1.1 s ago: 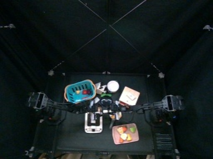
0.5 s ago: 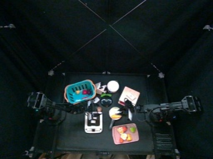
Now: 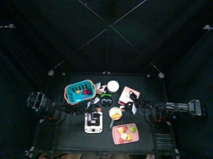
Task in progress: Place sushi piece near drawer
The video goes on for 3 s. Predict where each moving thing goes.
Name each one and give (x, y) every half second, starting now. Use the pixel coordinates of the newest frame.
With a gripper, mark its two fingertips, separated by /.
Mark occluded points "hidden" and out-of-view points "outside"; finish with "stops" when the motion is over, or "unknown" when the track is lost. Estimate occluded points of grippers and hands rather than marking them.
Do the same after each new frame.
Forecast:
black and white sushi piece: (122, 107) (128, 100) (130, 106) (132, 113) (134, 115) stops
robot's left gripper: (101, 108)/(101, 116) (100, 108)/(100, 116) (99, 108)/(100, 116) (99, 108)/(100, 116) (99, 108)/(100, 115) (98, 102)/(99, 110) (96, 101)/(97, 109)
robot's right gripper: (122, 109)/(123, 106) (126, 100)/(129, 98) (128, 108)/(130, 105) (131, 115)/(134, 113) (131, 117)/(135, 116) (132, 117)/(136, 117) (132, 115)/(135, 115)

